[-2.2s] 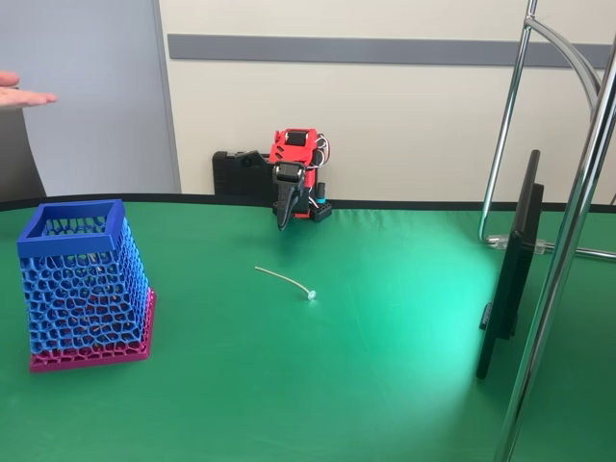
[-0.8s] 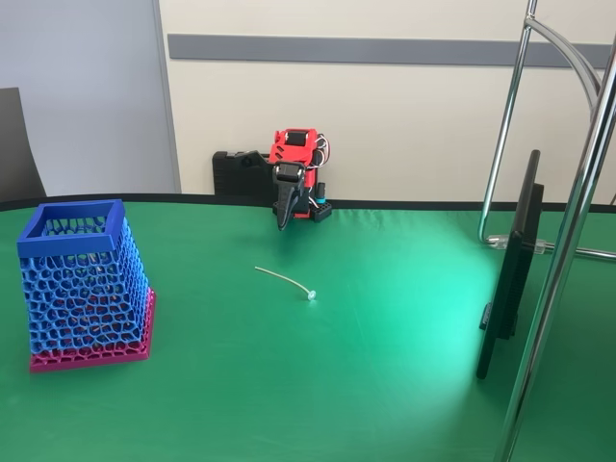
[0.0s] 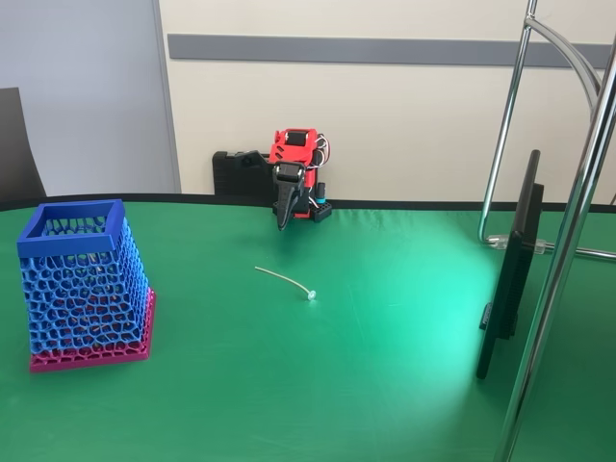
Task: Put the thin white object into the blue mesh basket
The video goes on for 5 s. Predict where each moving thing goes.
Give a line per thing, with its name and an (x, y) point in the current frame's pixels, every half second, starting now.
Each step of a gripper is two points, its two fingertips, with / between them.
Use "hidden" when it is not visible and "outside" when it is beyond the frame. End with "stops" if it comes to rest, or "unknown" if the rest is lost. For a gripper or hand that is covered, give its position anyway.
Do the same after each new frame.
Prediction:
gripper: (281, 231)/(281, 231) (281, 231)/(281, 231) (284, 233)/(284, 233) (299, 230)/(299, 230) (308, 238)/(308, 238) (309, 251)/(309, 251) (318, 263)/(315, 264) (310, 272)/(306, 273) (308, 282)/(304, 283) (308, 290)/(303, 291) (314, 291)/(309, 293)

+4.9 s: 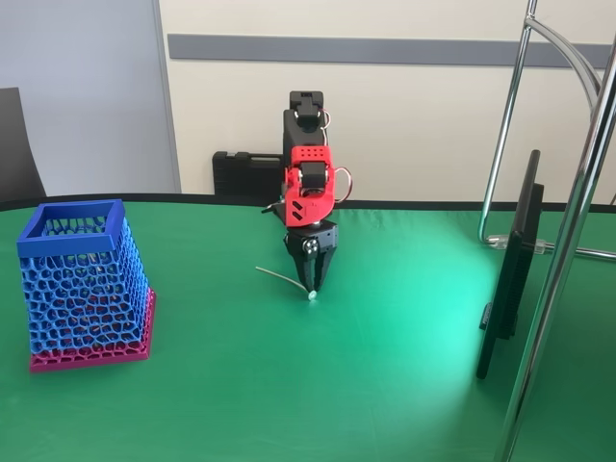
thin white wick with metal tab: (288, 280) (288, 280) (288, 280) (288, 280) (288, 280) (288, 280) (284, 282) (284, 282) (279, 279) (263, 269) (246, 255)
gripper: (315, 291)/(310, 292) (314, 292)/(308, 294) (312, 292)/(306, 295) (310, 291)/(304, 294) (308, 292)/(303, 294) (308, 291)/(305, 293) (308, 291)/(305, 292) (306, 291)/(304, 292) (303, 288)/(301, 288) (292, 276)/(290, 277) (275, 259)/(273, 259)

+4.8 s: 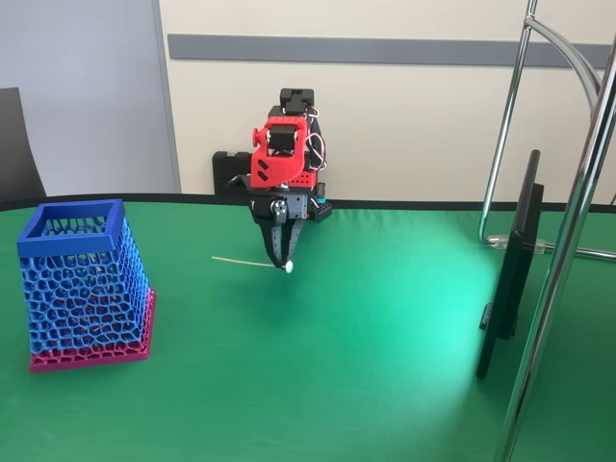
thin white wick with metal tab: (253, 264) (234, 238) (205, 195) (151, 149) (98, 111) (71, 135) (61, 158) (53, 151) (48, 132) (46, 119) (46, 106)
gripper: (282, 268)/(279, 268) (268, 245)/(266, 244) (249, 197)/(248, 195) (186, 163)/(184, 161) (120, 121)/(119, 119) (86, 154)/(84, 152) (85, 179)/(83, 177) (83, 183)/(73, 170) (82, 179)/(66, 150) (71, 159)/(70, 152) (69, 156)/(65, 138)

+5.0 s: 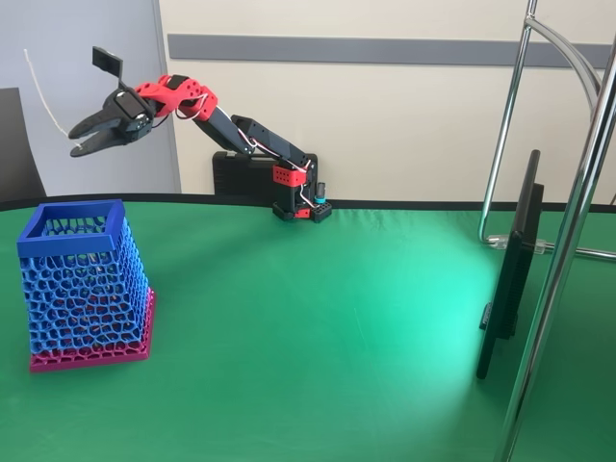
thin white wick with metal tab: (46, 106) (54, 109) (46, 128) (51, 136) (48, 172) (42, 179) hidden hidden hidden hidden hidden
gripper: (69, 156)/(65, 138) (58, 151)/(67, 144) (57, 161)/(63, 157) (68, 174)/(72, 170) (66, 202)/(69, 201) (62, 204)/(64, 204) (61, 202)/(68, 200) (103, 174)/(105, 154) (197, 155)/(196, 150) (250, 183)/(250, 183) (271, 212)/(271, 212)

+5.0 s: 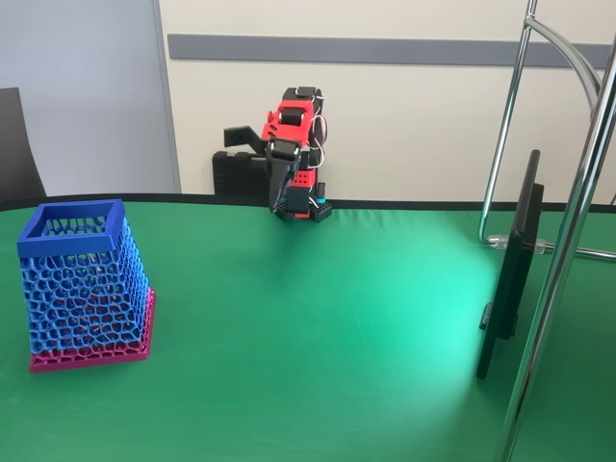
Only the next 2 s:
gripper: (271, 212)/(271, 212) (280, 227)/(280, 227) (294, 230)/(294, 230) stops

